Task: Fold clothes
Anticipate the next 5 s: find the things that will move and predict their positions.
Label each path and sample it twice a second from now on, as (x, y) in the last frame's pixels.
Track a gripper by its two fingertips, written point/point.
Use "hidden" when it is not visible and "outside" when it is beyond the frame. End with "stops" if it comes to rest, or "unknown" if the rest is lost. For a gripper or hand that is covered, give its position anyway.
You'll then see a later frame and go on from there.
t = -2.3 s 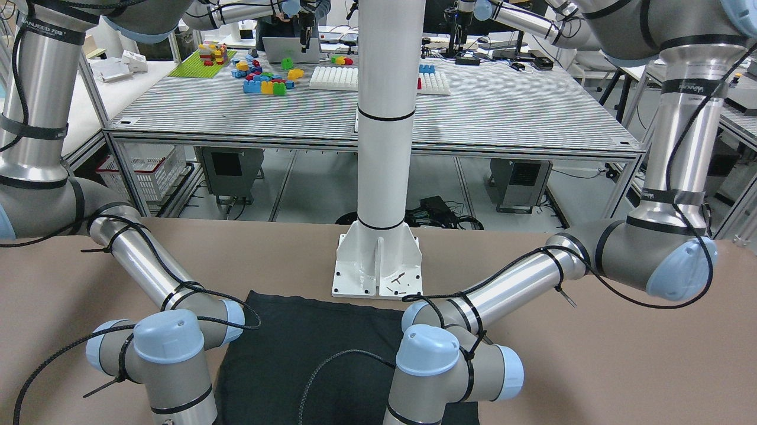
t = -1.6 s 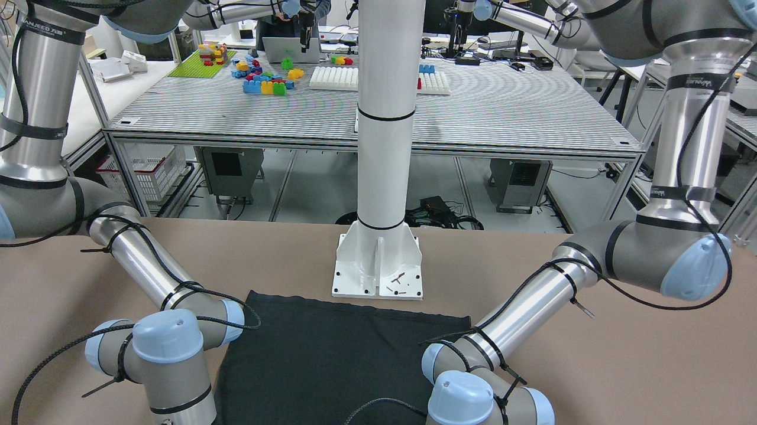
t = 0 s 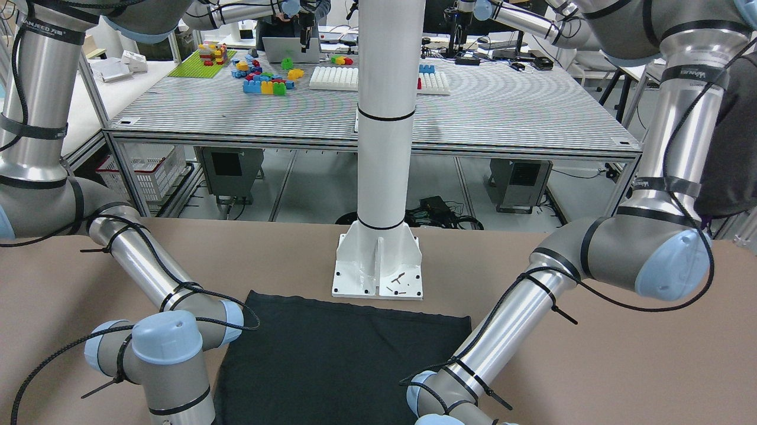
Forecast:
left gripper: outside outside outside outside outside outside outside (177, 414)/(225, 407) (178, 368)/(218, 362) (197, 338)/(231, 329) (219, 324)/(250, 314)
right gripper: outside outside outside outside outside outside outside outside (488, 420)/(527, 421) (486, 393)/(523, 398) (483, 384)/(520, 391)

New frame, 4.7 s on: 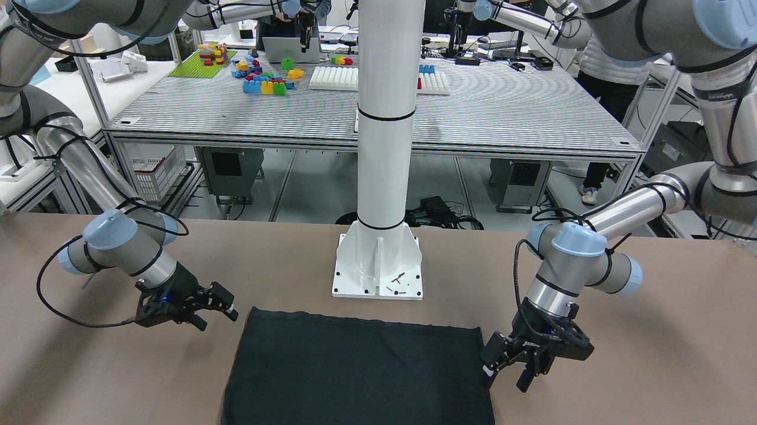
left gripper: (203, 328)/(235, 319) (226, 322)/(257, 311) (240, 319)/(265, 310) (247, 319)/(264, 313) (255, 319)/(262, 317) (260, 318)/(264, 316) (263, 316)/(266, 314) stops
right gripper: (485, 385)/(522, 391) (482, 383)/(519, 391) (481, 384)/(519, 392) (482, 386)/(519, 393) (483, 389)/(520, 395) (483, 379)/(519, 386) (479, 363)/(513, 370) (468, 342)/(501, 350) (463, 331)/(492, 338) (470, 335)/(487, 340) (473, 335)/(482, 338)

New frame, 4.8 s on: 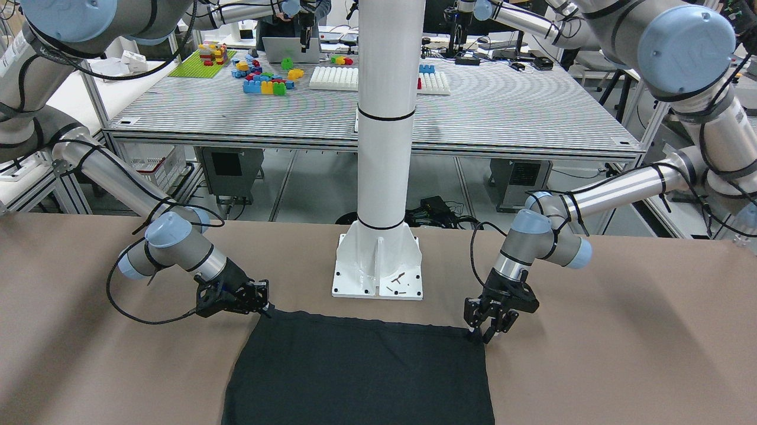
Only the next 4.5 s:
black T-shirt: (358, 379) (358, 378) (357, 376) (354, 361) (351, 346) (348, 331) (349, 355) (351, 379) (352, 392) (354, 404)
left gripper: (269, 315)/(273, 313) (265, 315)/(270, 313) (262, 313)/(265, 310) (252, 283)/(254, 280) (242, 254)/(244, 250) (232, 225)/(233, 220) (217, 293)/(221, 288) (202, 362)/(209, 356) outside outside
right gripper: (474, 338)/(485, 341) (471, 332)/(478, 334) (468, 324)/(471, 325) (463, 291)/(466, 292) (457, 258)/(460, 260) (452, 225)/(454, 227) (473, 280)/(476, 283) (493, 336)/(498, 339) outside outside

